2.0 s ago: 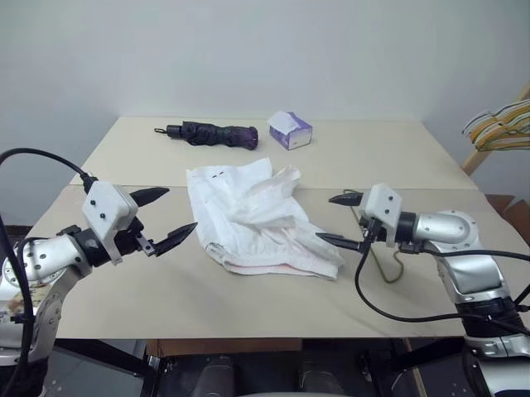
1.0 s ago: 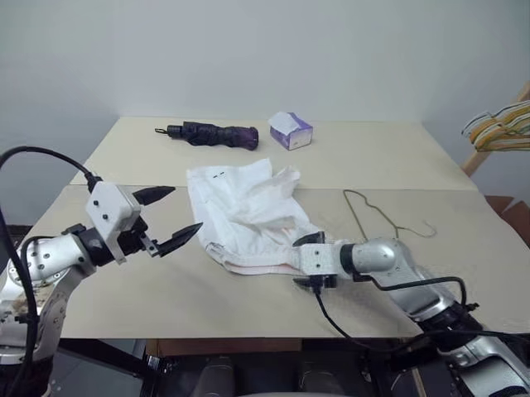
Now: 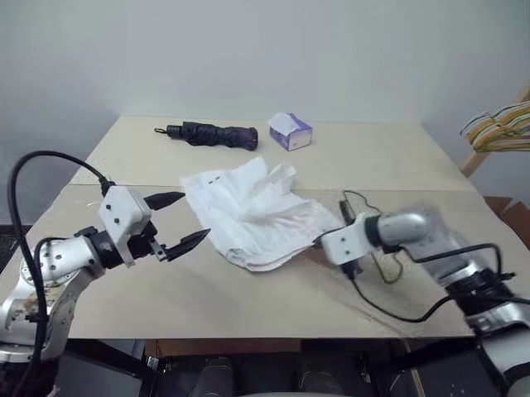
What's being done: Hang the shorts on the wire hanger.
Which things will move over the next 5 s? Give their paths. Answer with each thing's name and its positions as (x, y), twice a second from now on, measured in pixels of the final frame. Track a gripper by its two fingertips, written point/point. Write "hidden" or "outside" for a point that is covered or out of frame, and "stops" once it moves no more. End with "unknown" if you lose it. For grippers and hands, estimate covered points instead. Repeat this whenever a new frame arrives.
white shorts: (256, 215) (273, 218) (275, 218) (275, 218) (279, 218) (280, 218) (278, 218) (276, 218) (259, 236) (269, 238) (248, 66)
green wire hanger: (383, 232) (370, 227) (370, 227) (370, 227) (370, 227) (369, 226) (366, 225) (362, 223) (361, 222) (366, 225) (372, 224)
left gripper: (185, 194)/(211, 229) (196, 194)/(220, 229) (196, 192)/(219, 227) (199, 194)/(221, 229) (188, 222)/(199, 257) (184, 229)/(189, 259) (187, 236)/(190, 255) (190, 243)/(191, 251) (175, 287)/(175, 291) (195, 246)/(196, 252) (139, 4)/(142, 7)
right gripper: (314, 240)/(315, 243) (347, 219)/(349, 222) (303, 238)/(296, 283) (282, 251)/(280, 265) (301, 253)/(300, 259) (311, 253)/(311, 257) (313, 249)/(313, 253) (315, 245)/(315, 249) (320, 250)/(322, 254) (328, 232)/(329, 237) (344, 2)/(347, 6)

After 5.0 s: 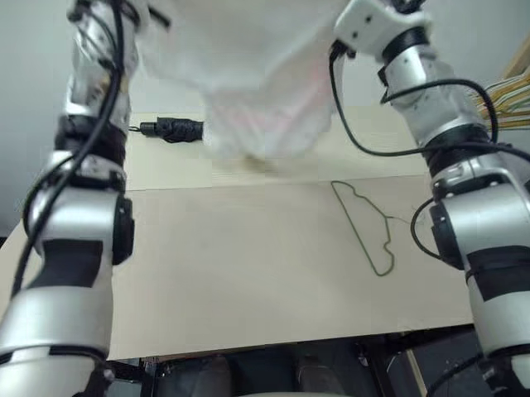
white shorts: (248, 66) (263, 126) (257, 208) (258, 237) (257, 253) (261, 270) (259, 273) (255, 274) (255, 274) (245, 277) (240, 279)
green wire hanger: (372, 224) (364, 222) (349, 224) (357, 224) (360, 225) (365, 225) (363, 224) (365, 218) (375, 204) (318, 169) (287, 176)
left gripper: (139, 4)/(142, 7) (185, 79)/(187, 84) (185, 246)/(185, 251) (194, 306)/(195, 311) (197, 340)/(199, 346) (196, 302)/(184, 346) (208, 215)/(208, 264) (231, 195)/(239, 240) (236, 182)/(248, 224) (230, 146)/(248, 177) (244, 194)/(252, 225)
right gripper: (344, 2)/(347, 6) (347, 104)/(346, 109) (325, 217)/(326, 221) (335, 261)/(336, 265) (340, 274)/(342, 278) (361, 266)/(365, 297) (387, 233)/(377, 261) (386, 234)/(376, 249) (392, 235)/(391, 239) (362, 178)/(362, 182) (331, 168)/(331, 172)

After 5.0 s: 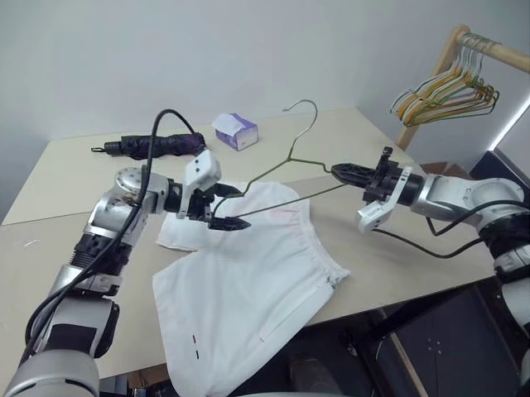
white shorts: (240, 279) (234, 279) (231, 280) (239, 279) (250, 276) (253, 275) (254, 274) (255, 274) (256, 273) (257, 271) (257, 268)
green wire hanger: (287, 176) (286, 177) (278, 178) (279, 213) (280, 213) (295, 209) (345, 221) (388, 239) (399, 244) (387, 237) (374, 230)
left gripper: (244, 194)/(252, 225) (249, 215)/(249, 218) (237, 209)/(237, 213) (230, 225)/(230, 229) (232, 225)/(232, 229) (234, 201)/(236, 222) (227, 179)/(233, 215) (229, 190)/(234, 229) (230, 195)/(234, 235) stops
right gripper: (331, 168)/(331, 172) (332, 170)/(332, 174) (327, 182)/(327, 203) (328, 195)/(327, 232) (318, 224)/(318, 233) (331, 238)/(330, 243) (368, 264)/(368, 268) (397, 289)/(397, 292) (404, 295)/(404, 298) (395, 287)/(395, 290) (386, 278)/(386, 281)

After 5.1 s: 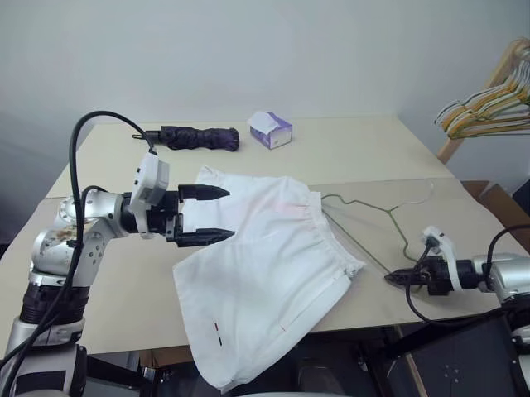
white shorts: (258, 268) (257, 267) (257, 265) (257, 262) (259, 255) (252, 264) (250, 267) (247, 269) stops
green wire hanger: (372, 229) (352, 224) (336, 213) (328, 200) (315, 178) (293, 197) (287, 193) (281, 183) (274, 171) (271, 171) (258, 185)
left gripper: (230, 194)/(235, 233) (229, 194)/(234, 234) (228, 194)/(234, 234) (228, 191)/(234, 231) (232, 181)/(235, 221) (237, 183)/(236, 221) (236, 197)/(242, 217) (232, 205)/(234, 210) (227, 203)/(229, 208) (224, 204)/(227, 208) (214, 214)/(217, 218)
right gripper: (384, 276)/(384, 280) (371, 269)/(371, 272) (358, 255)/(358, 258) (351, 240)/(351, 243) (349, 214)/(349, 217) (336, 224)/(335, 228) (339, 217)/(337, 228) (349, 208)/(341, 229) (347, 218)/(326, 236) (308, 227)/(291, 234) (307, 222)/(306, 225)

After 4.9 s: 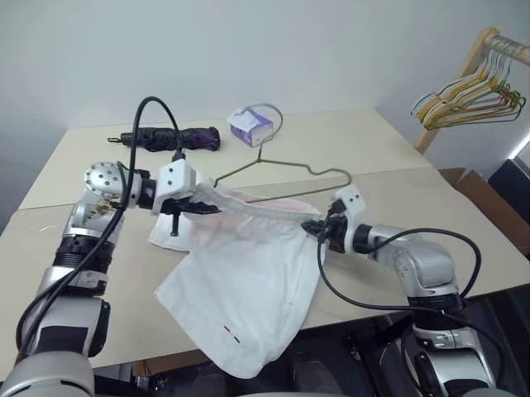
white shorts: (242, 267) (247, 268) (257, 264) (274, 256) (286, 252) (296, 255) (298, 253) (306, 251) (364, 232) (452, 219) (481, 233)
green wire hanger: (263, 175) (251, 204) (254, 208) (265, 195) (276, 185) (291, 188) (294, 190) (345, 185) (437, 177) (524, 163) hidden
left gripper: (219, 208)/(222, 212) (206, 224)/(208, 227) (207, 223)/(208, 226) (218, 216)/(220, 219) (227, 206)/(230, 209) (239, 208)/(242, 212) (242, 206)/(244, 210) (233, 129)/(248, 161) (259, 77)/(281, 116) (280, 76)/(303, 111) (279, 84)/(302, 121)
right gripper: (302, 223)/(301, 226) (317, 219)/(315, 221) (325, 211)/(321, 219) (336, 200)/(324, 224) (353, 167)/(340, 202) (335, 190)/(331, 209) (334, 207)/(333, 212) (363, 226)/(363, 230) (419, 225)/(419, 229) (484, 208)/(484, 213) outside

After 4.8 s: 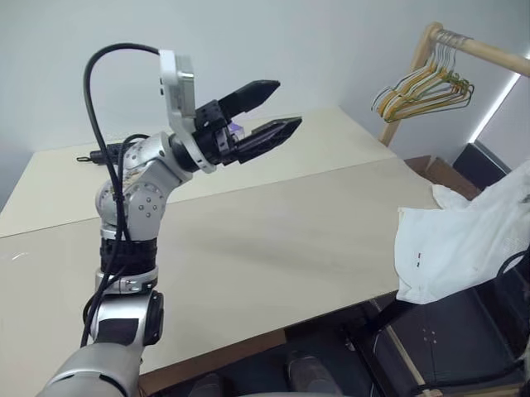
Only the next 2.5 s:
white shorts: (480, 232) (482, 235) (483, 239) (484, 243) (490, 268) (494, 283)
left gripper: (280, 83)/(302, 119) (278, 87)/(300, 124) (277, 92)/(299, 128) (273, 93)/(296, 131) (228, 154)/(249, 190) (200, 190)/(220, 226)

